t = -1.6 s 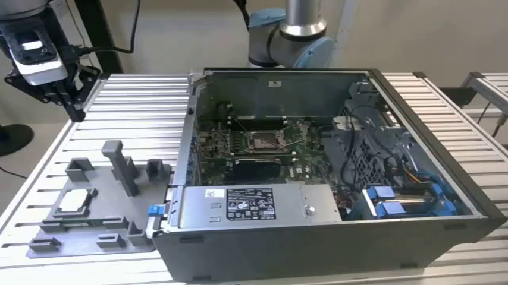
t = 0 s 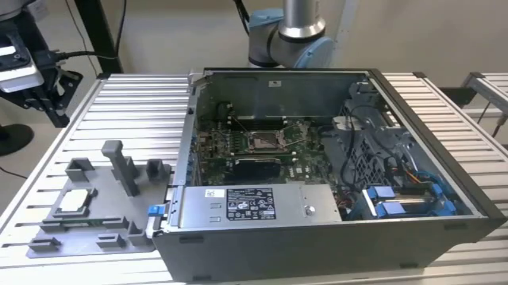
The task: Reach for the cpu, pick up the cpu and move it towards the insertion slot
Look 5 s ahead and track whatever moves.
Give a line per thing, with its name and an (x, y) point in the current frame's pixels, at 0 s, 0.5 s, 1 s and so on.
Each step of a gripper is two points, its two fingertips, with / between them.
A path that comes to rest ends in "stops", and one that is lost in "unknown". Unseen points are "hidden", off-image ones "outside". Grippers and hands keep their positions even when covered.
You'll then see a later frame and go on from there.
black two-finger gripper: (60, 127)/(64, 125) (55, 127)/(60, 126) (51, 128)/(56, 127) (47, 129)/(52, 129) (39, 128)/(56, 128) (31, 127)/(64, 127) (30, 127)/(65, 127) (31, 129)/(66, 129) (33, 132)/(67, 131) (34, 137)/(68, 136) (36, 141)/(70, 140)

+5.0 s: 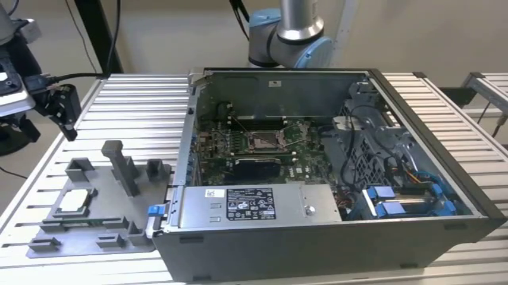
black two-finger gripper: (36, 141)/(70, 140) (37, 146)/(71, 145) (38, 153)/(73, 152) (39, 159)/(74, 158) (40, 163)/(75, 162) (42, 168)/(76, 166) (43, 172)/(77, 170) (44, 176)/(78, 174) (46, 181)/(80, 179) (49, 184)/(82, 182) (51, 188)/(83, 185)

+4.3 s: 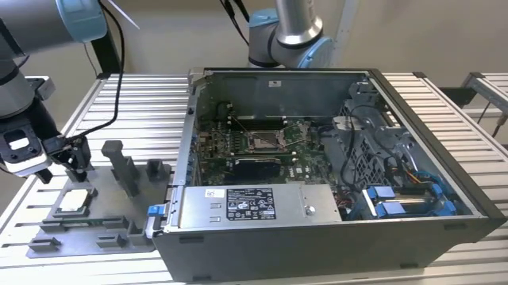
black two-finger gripper: (48, 183)/(81, 181) (50, 186)/(83, 184) (51, 189)/(84, 187) (53, 191)/(84, 190) (54, 195)/(85, 193) (55, 198)/(86, 195) (56, 200)/(87, 198) stops

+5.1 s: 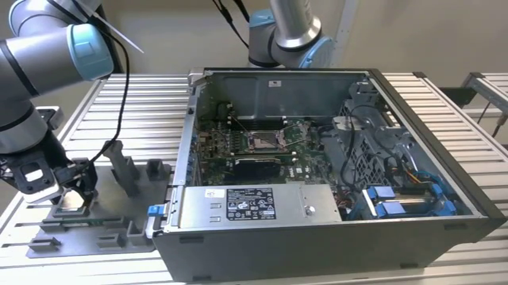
silver square CPU: (74, 200) (74, 200) (74, 200) (74, 200) (73, 200) (73, 200) (73, 200) (72, 199) (69, 196) (67, 193) (65, 190)
black two-finger gripper: (57, 203)/(88, 201) (57, 204)/(88, 201) (57, 204)/(88, 202) (58, 204)/(88, 202) (59, 204)/(87, 202) (60, 203)/(86, 202) (60, 203)/(86, 202) (59, 202)/(85, 200) (56, 199)/(83, 198) (54, 196)/(81, 195) (51, 194)/(78, 192)

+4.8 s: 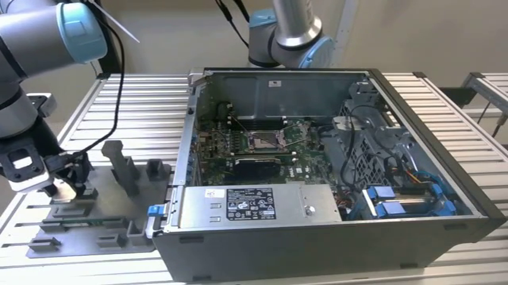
silver square CPU: (66, 191) (63, 189) (61, 187) (58, 185) (56, 183) (54, 180) (52, 177) (49, 174) (46, 170) (41, 166) (36, 160)
black two-finger gripper: (52, 195)/(79, 193) (50, 192)/(77, 191) (47, 190)/(75, 189) (45, 188)/(73, 186) (43, 186)/(71, 184) (40, 183)/(69, 181) (38, 180)/(67, 178) (36, 177)/(65, 175) (33, 173)/(62, 172) (28, 168)/(58, 167) (22, 162)/(53, 161)

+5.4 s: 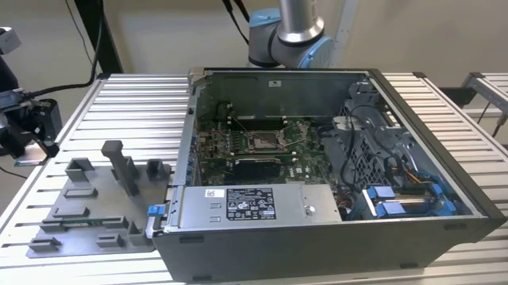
silver square CPU: (31, 154) (25, 147) (20, 141) (16, 135) (11, 129) (10, 127) (9, 126) (8, 125) (13, 125) (21, 125) (31, 125)
black two-finger gripper: (17, 157)/(49, 156) (11, 150)/(44, 149) (7, 143)/(40, 142) (4, 137)/(35, 136) (1, 131)/(31, 130) (0, 129)/(29, 128) (0, 128)/(29, 128) (0, 127)/(28, 127) (1, 127)/(33, 127) (7, 126)/(41, 127) (17, 126)/(51, 127)

